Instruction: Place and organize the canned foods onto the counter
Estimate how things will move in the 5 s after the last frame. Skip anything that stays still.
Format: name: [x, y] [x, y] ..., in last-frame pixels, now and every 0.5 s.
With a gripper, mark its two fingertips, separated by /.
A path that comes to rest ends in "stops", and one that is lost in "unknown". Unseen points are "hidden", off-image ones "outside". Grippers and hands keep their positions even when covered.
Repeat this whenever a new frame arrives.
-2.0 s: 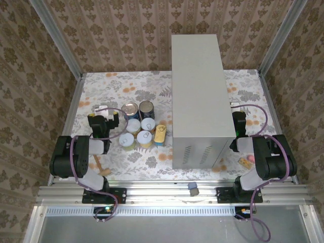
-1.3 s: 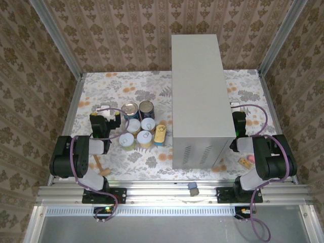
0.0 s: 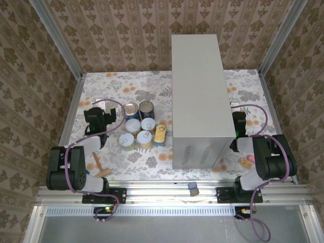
large blue-labelled can: [131, 112] [131, 112] [131, 112] [131, 112] [131, 112] [131, 112] [131, 111] [131, 111] [129, 112] [125, 113] [121, 112]
robot's left gripper: [92, 110]/[110, 109] [81, 112]/[100, 107] [88, 122]/[107, 117] [107, 117]/[126, 115] [117, 109]/[135, 111] [119, 109]/[137, 111] [122, 110]/[138, 112] [123, 109]/[138, 111] [123, 109]/[137, 111] [117, 110]/[131, 112] [113, 107]/[128, 109]
robot's right gripper: [217, 111]/[234, 111] [217, 111]/[234, 111] [231, 91]/[251, 95] [247, 82]/[272, 88] [225, 92]/[245, 85] [193, 113]/[205, 95] [168, 115]/[184, 95] [171, 114]/[187, 94] [171, 116]/[187, 96] [169, 116]/[185, 96] [164, 119]/[178, 98]

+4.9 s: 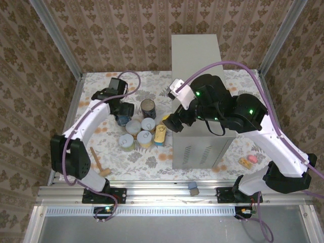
large blue-labelled can: [121, 114] [119, 103] [118, 99] [113, 103] [110, 106] [110, 107] [110, 108] [114, 109] [128, 89] [149, 63] [176, 49]
robot's left gripper: [114, 109]/[129, 111] [108, 97]/[125, 99] [105, 93]/[123, 96] [100, 94]/[119, 99] [94, 102]/[113, 107] [98, 104]/[116, 109] [98, 103]/[115, 109] [95, 94]/[117, 102] [84, 97]/[109, 102] [92, 101]/[114, 108] [103, 102]/[124, 109]
robot's right gripper: [165, 117]/[180, 97] [160, 121]/[173, 99] [150, 120]/[162, 97] [127, 119]/[137, 98] [116, 119]/[126, 97] [110, 125]/[117, 103] [110, 124]/[116, 105] [115, 124]/[121, 106] [125, 105]/[135, 91] [142, 73]/[154, 62] [174, 58]/[190, 49]

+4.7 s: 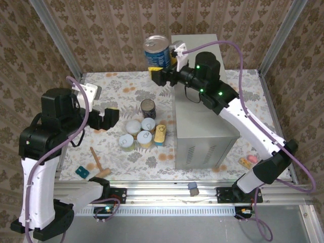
large blue-labelled can: [158, 53] [188, 46] [206, 43] [204, 48] [202, 52] [204, 55] [204, 54] [201, 44] [205, 38] [208, 35] [208, 35]
robot's left gripper: [95, 103]/[117, 110] [106, 99]/[126, 107] [121, 88]/[138, 99] [138, 80]/[151, 95] [146, 81]/[159, 96] [144, 87]/[157, 102] [143, 88]/[155, 104] [140, 88]/[154, 104] [138, 85]/[151, 101] [137, 85]/[151, 100] [136, 84]/[149, 99]
robot's right gripper: [151, 67]/[164, 57] [190, 53]/[207, 45] [195, 62]/[210, 57] [194, 61]/[209, 55] [194, 61]/[209, 55] [197, 58]/[214, 51] [199, 53]/[215, 46] [196, 40]/[211, 35] [202, 33]/[218, 29] stops

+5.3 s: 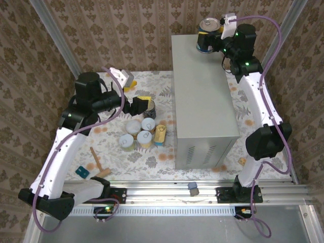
dark navy can: [148, 109] [148, 109] [148, 109] [148, 109] [148, 109] [148, 109] [148, 109] [145, 107] [139, 94] [144, 88] [156, 91]
robot's left gripper: [137, 84]/[150, 98] [139, 86]/[154, 98] [134, 94]/[151, 100] [136, 104]/[153, 107] [139, 105]/[155, 108] [139, 105]/[155, 109] [141, 105]/[155, 107] [141, 105]/[153, 107] [130, 82]/[144, 86] [135, 78]/[148, 86] [148, 79]/[159, 90]
robot's right gripper: [201, 33]/[219, 29] [215, 49]/[236, 46] [211, 81]/[230, 76] [196, 89]/[215, 80] [183, 98]/[201, 84] [164, 110]/[180, 92] [165, 111]/[182, 92] [168, 116]/[183, 97] [183, 112]/[201, 92] [200, 114]/[221, 95] [205, 119]/[226, 101]

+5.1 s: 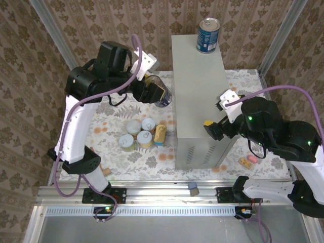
dark navy can: [158, 91] [166, 90] [174, 89] [181, 88] [184, 88] [187, 87] [187, 87] [191, 76] [190, 55] [181, 47] [182, 47]
robot's left gripper: [151, 81]/[163, 92] [162, 81]/[173, 93] [174, 78]/[184, 90] [187, 72]/[198, 86] [191, 64]/[204, 80] [171, 73]/[184, 92] [181, 74]/[194, 91] [190, 66]/[200, 78] [187, 45]/[198, 54] [178, 37]/[189, 45] [179, 38]/[192, 47]
robot's right gripper: [207, 121]/[228, 103] [211, 121]/[232, 103] [212, 122]/[233, 105] [213, 122]/[234, 105] [214, 120]/[236, 105] [210, 118]/[232, 103] [209, 118]/[231, 102] [210, 122]/[232, 106] [214, 123]/[236, 107] stops

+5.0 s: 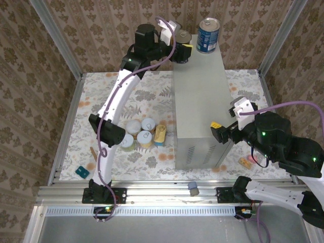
dark navy can: [182, 47] [182, 47] [183, 46] [184, 44] [185, 40] [186, 37] stops
robot's left gripper: [179, 38]/[192, 47] [178, 48]/[191, 57] [175, 48]/[186, 56] [177, 46]/[186, 53] [179, 42]/[188, 48] [179, 39]/[188, 45] [179, 38]/[188, 44] [178, 38]/[190, 45] [172, 42]/[186, 50] [147, 60]/[164, 68] [118, 111]/[137, 115]
robot's right gripper: [213, 122]/[235, 107] [213, 121]/[235, 106] [212, 121]/[234, 106] [212, 123]/[233, 108] [213, 123]/[235, 109] [213, 124]/[235, 109] [213, 124]/[235, 109] [213, 124]/[235, 109] [212, 123]/[233, 108] [198, 116]/[218, 99] [173, 122]/[189, 101]

